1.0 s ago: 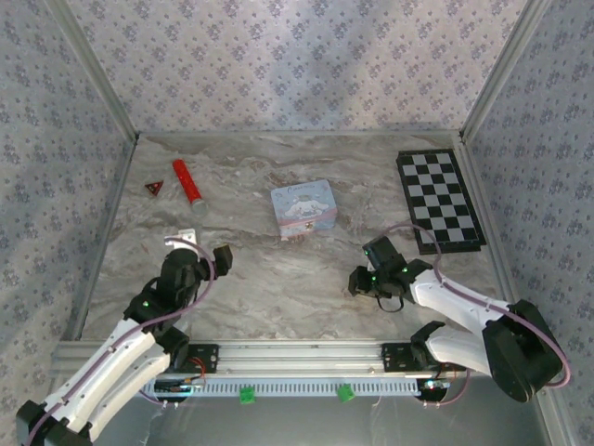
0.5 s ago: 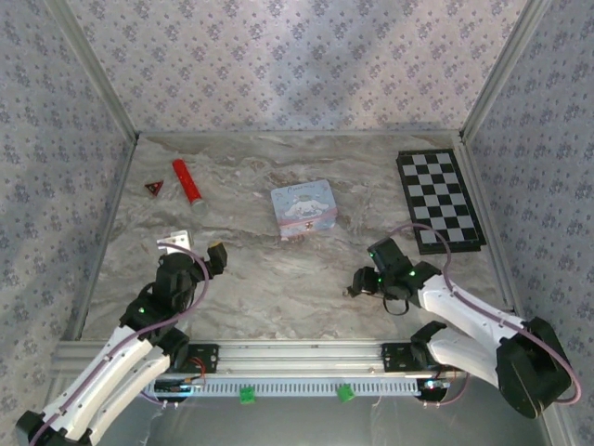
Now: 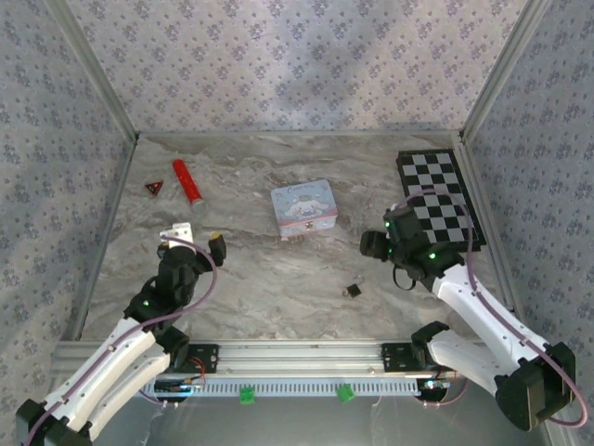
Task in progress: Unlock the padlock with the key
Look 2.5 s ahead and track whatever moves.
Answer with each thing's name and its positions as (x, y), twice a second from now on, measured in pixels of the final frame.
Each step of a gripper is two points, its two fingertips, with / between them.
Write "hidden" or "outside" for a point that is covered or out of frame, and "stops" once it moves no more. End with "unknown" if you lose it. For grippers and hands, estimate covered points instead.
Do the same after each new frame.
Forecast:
robot's left gripper: (180, 240)/(215, 236) (152, 223)/(187, 212) (154, 227)/(188, 220) (172, 217)/(205, 218) (163, 217)/(195, 213) (163, 217)/(195, 213)
robot's right gripper: (367, 241)/(389, 245) (394, 202)/(424, 206) (406, 217)/(436, 223) (404, 215)/(432, 219) (401, 214)/(428, 216) (395, 214)/(426, 215)

